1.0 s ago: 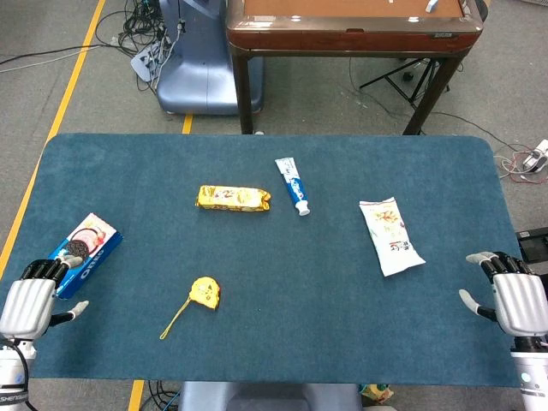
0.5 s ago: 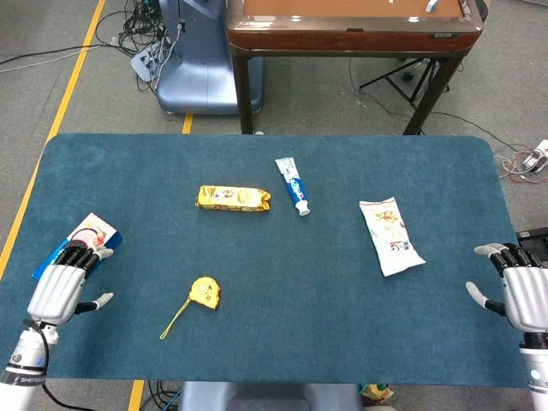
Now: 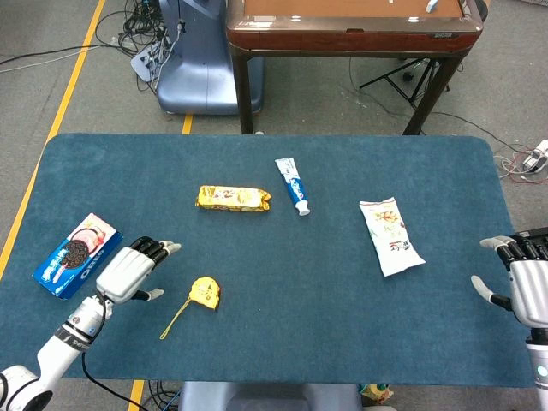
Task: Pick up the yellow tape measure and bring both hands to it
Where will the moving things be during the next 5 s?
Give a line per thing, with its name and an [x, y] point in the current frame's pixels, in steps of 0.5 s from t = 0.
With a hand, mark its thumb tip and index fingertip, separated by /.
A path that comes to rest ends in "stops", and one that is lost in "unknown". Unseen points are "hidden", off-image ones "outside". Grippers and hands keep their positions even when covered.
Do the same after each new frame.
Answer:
yellow tape measure: [205, 293] [205, 293] [205, 293] [205, 293] [204, 294] [200, 282] [199, 258] [210, 242] [224, 234] [228, 230] [228, 229]
left robot hand: [163, 291]/[180, 246] [185, 301]/[211, 259] [189, 306]/[214, 267] [195, 308]/[218, 273] [199, 308]/[217, 276] [199, 297]/[211, 266] [200, 274]/[206, 241] [213, 258]/[216, 224] [229, 250]/[228, 217] [234, 246]/[230, 213] [235, 245]/[230, 212]
right robot hand: [473, 277]/[481, 242] [477, 281]/[485, 247] [481, 285]/[491, 250] [487, 288]/[497, 253] [490, 289]/[501, 254] [469, 282]/[477, 248] [405, 270]/[406, 230] [325, 260]/[319, 207] [280, 252]/[272, 192] [257, 248]/[250, 188] [247, 245]/[240, 185]

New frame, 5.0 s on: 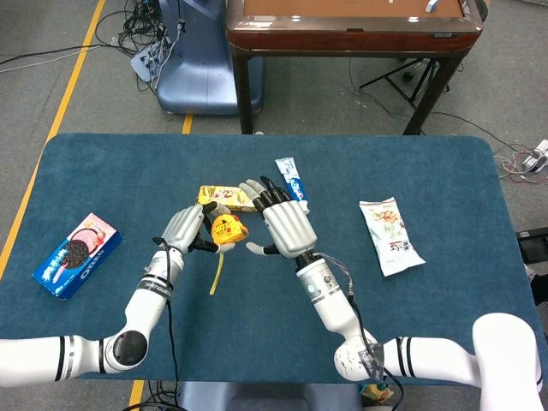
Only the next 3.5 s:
right robot hand: [247, 245]/[240, 185] [242, 241]/[235, 182] [241, 243]/[234, 184] [241, 241]/[234, 183] [243, 233]/[238, 184] [245, 224]/[243, 199] [248, 219]/[248, 214] [251, 218]/[251, 213]

